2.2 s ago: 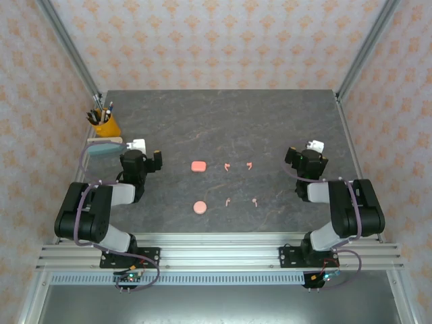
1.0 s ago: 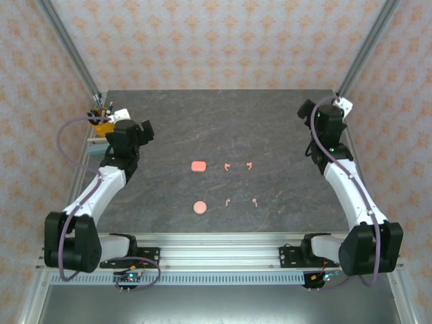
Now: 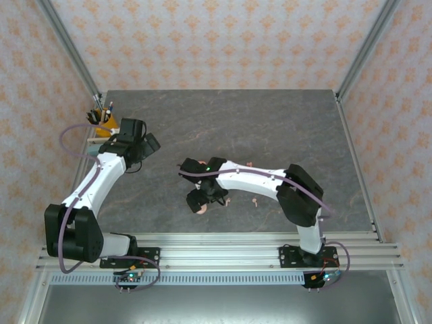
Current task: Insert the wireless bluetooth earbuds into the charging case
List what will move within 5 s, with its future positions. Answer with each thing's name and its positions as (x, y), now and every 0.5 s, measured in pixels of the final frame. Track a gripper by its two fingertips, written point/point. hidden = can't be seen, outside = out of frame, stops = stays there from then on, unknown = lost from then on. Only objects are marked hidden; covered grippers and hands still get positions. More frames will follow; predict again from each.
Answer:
round pink charging case: (200, 207) (200, 207) (200, 207) (200, 208) (201, 204) (204, 186) hidden (203, 150) (199, 143) (197, 140) hidden
robot's left gripper: (130, 159)/(151, 145) (128, 160)/(149, 147) (128, 160)/(149, 147) (129, 160)/(150, 147) (130, 161)/(151, 147) (141, 167)/(160, 152) (156, 179)/(172, 165) (174, 169)/(189, 161) (180, 156)/(193, 151) (188, 146)/(199, 143) (192, 143)/(201, 140)
robot's right gripper: (198, 206)/(216, 196) (197, 212)/(212, 201) (194, 213)/(209, 202) (194, 214)/(207, 205) (196, 209)/(207, 204) (199, 182)/(211, 183) (202, 157)/(212, 163) (199, 146)/(208, 153) (195, 137)/(202, 146) (193, 135)/(199, 145) (192, 133)/(198, 143)

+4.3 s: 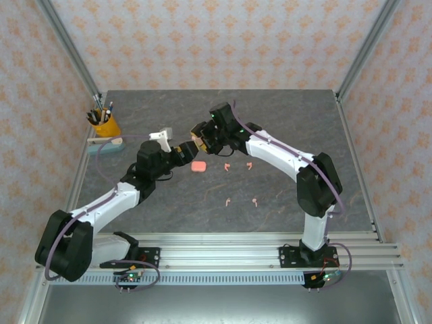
round pink charging case: (197, 140) hidden hidden (196, 138) (196, 136) (198, 134) (204, 137) (210, 140) stops
robot's left gripper: (186, 148)/(197, 144) (191, 143)/(201, 140) (193, 142)/(201, 139) (195, 140)/(200, 139) (195, 139)/(199, 138) (196, 138)/(199, 138) (204, 141)/(206, 141) (208, 144)/(210, 144) (207, 145)/(209, 145) (207, 144)/(209, 144) (210, 144)/(212, 144)
robot's right gripper: (194, 135)/(200, 145) (193, 134)/(199, 144) (192, 133)/(198, 144) (192, 133)/(198, 143) (192, 131)/(198, 142) (212, 115)/(218, 133) (227, 139)/(240, 146) (221, 147)/(233, 150) (215, 141)/(225, 144) (218, 144)/(228, 148) (223, 143)/(230, 146)

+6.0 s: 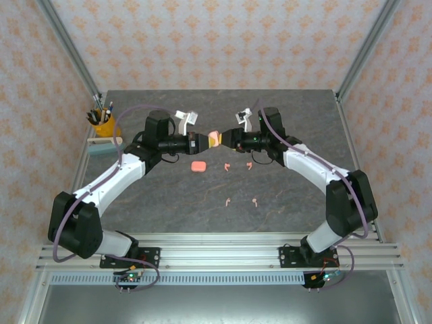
round pink charging case: (214, 138) (213, 138) (213, 135) (218, 139) (218, 150) (219, 153) stops
robot's left gripper: (212, 142)/(214, 142) (212, 141)/(213, 141) (208, 141)/(215, 141) (198, 133)/(211, 135) (205, 151)/(215, 153) (212, 158)/(218, 159) (214, 162)/(219, 162) stops
robot's right gripper: (217, 141)/(221, 143) (217, 140)/(217, 140) (218, 138)/(218, 139) (227, 141)/(227, 141) (225, 152)/(225, 152) stops

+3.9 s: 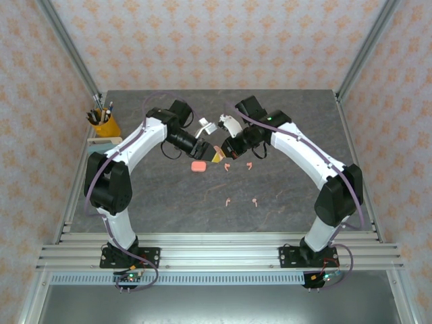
round pink charging case: (218, 154) (218, 154) (218, 154) (218, 155) (216, 158) (204, 158) (193, 147) (192, 138) (189, 136) stops
robot's left gripper: (216, 161)/(219, 161) (216, 161)/(219, 161) (217, 160)/(219, 160) (217, 159)/(219, 159) (216, 162)/(218, 162) (205, 163)/(208, 164) (188, 150)/(192, 151) (195, 138)/(198, 141) (190, 138)/(194, 141) stops
robot's right gripper: (223, 153)/(223, 153) (224, 154)/(224, 154) (224, 154)/(224, 154) (224, 154)/(224, 154) (225, 152)/(231, 148) (237, 141)/(249, 140) (240, 163)/(253, 168) (229, 189)/(242, 192) (226, 190)/(238, 193) (227, 192)/(238, 194) (227, 196)/(234, 198)

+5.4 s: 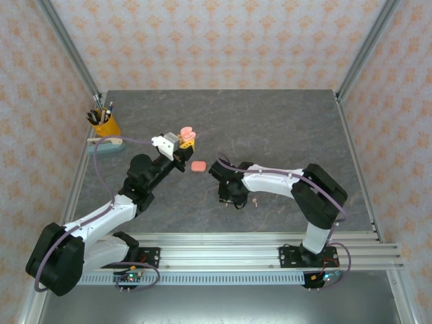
pale pink earbud: (227, 201) (226, 200) (227, 197) (228, 193) (228, 190) (227, 190) (227, 190) (227, 190) (227, 189) (229, 191) (231, 195)
robot's right gripper: (226, 199)/(233, 201) (226, 197)/(229, 197) (227, 186)/(230, 185) (224, 189)/(228, 188) (221, 186)/(231, 186) (218, 185)/(229, 184) (221, 190)/(231, 188) (224, 189)/(229, 188) (225, 188)/(228, 188) (227, 183)/(229, 183) (227, 187)/(234, 187)

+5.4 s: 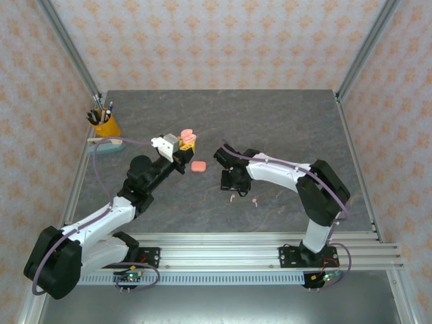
round pink charging case: (188, 137) (188, 137) (188, 137) (188, 138) (189, 138) (189, 138) (190, 139) (193, 139) (201, 138) (217, 132) (225, 127)
robot's left gripper: (189, 139)/(193, 142) (189, 139)/(193, 142) (189, 139)/(193, 142) (190, 140)/(194, 142) (190, 140)/(194, 142) (191, 140)/(195, 143) (191, 141)/(195, 143) (193, 142)/(196, 144) (203, 141)/(206, 143) (218, 134)/(221, 137) (226, 124)/(229, 128)
robot's right gripper: (227, 187)/(237, 188) (229, 194)/(238, 195) (231, 196)/(236, 196) (232, 195)/(235, 196) (233, 193)/(234, 193) (234, 192)/(235, 193) (234, 187)/(235, 187) (236, 170)/(237, 170) (239, 133)/(241, 134) (235, 116)/(237, 116) (234, 106)/(236, 106)

